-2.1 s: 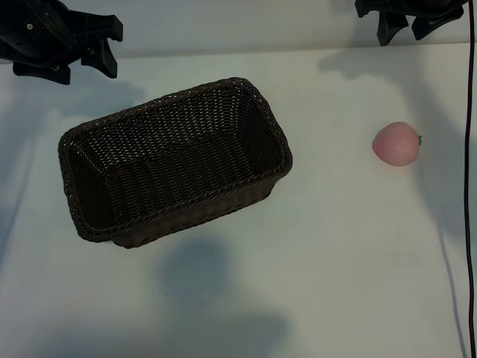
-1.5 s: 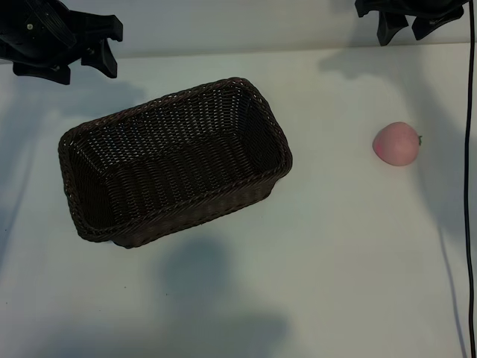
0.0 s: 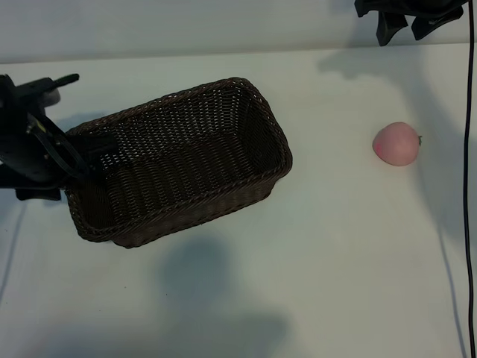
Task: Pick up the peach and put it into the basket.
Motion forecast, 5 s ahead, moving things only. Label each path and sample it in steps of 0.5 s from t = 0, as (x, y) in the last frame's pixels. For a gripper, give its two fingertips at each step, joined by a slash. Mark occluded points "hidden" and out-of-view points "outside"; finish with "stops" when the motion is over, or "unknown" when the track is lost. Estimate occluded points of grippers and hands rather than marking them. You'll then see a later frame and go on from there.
dark brown wicker basket: (175, 162) (176, 165) (177, 169) (179, 157) (183, 126) (193, 105) (220, 125) (223, 132) stops
robot's left gripper: (63, 193)/(100, 182) (82, 206)/(112, 196) (86, 203)/(108, 196) (83, 177)/(103, 169) (93, 145)/(110, 136) (107, 100)/(123, 89) (142, 126)/(156, 116) (146, 135)/(159, 125) (144, 137)/(163, 123) (118, 113)/(149, 96) (61, 103)/(100, 94)
robot's right gripper: (382, 40)/(413, 35) (382, 40)/(413, 35) (382, 40)/(413, 35) (382, 40)/(413, 35) (381, 40)/(413, 35) (379, 41)/(410, 36) (379, 41)/(410, 36) (379, 41)/(410, 36) (379, 41)/(410, 36) (378, 41)/(410, 36) (372, 41)/(403, 38)

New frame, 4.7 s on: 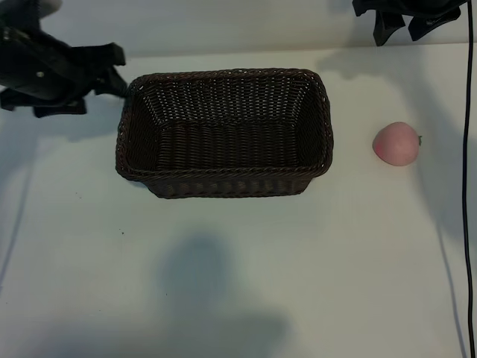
pink peach: (397, 144) (397, 144) (397, 144) (397, 144) (397, 144) (397, 144) (397, 144) (397, 144) (398, 145) (402, 134) (416, 81)
robot's left gripper: (92, 105)/(127, 91) (55, 104)/(95, 95) (63, 107)/(104, 100) (49, 100)/(91, 93) (49, 92)/(92, 85) (50, 97)/(93, 90) (55, 109)/(96, 100) (54, 112)/(96, 104) stops
robot's right gripper: (378, 41)/(410, 36) (372, 41)/(403, 37) (374, 32)/(405, 28) (375, 27)/(407, 24) (395, 70)/(426, 65) (387, 113)/(417, 110) (382, 107)/(411, 104) (378, 131)/(406, 128) (384, 142)/(407, 138) (398, 138)/(401, 137) (417, 73)/(419, 73)

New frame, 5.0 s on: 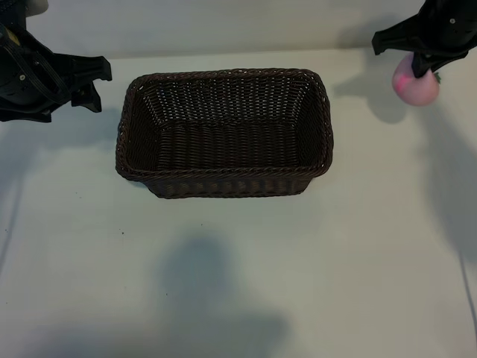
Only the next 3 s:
pink peach: (416, 81) (331, 94) (267, 96) (264, 113) (260, 130) (257, 147) (257, 148)
robot's right gripper: (417, 73)/(419, 73) (333, 84)/(335, 83) (265, 85)/(267, 84) (254, 130)/(257, 129) (240, 122)/(265, 113) (289, 97)/(319, 88) (363, 77)/(393, 71)

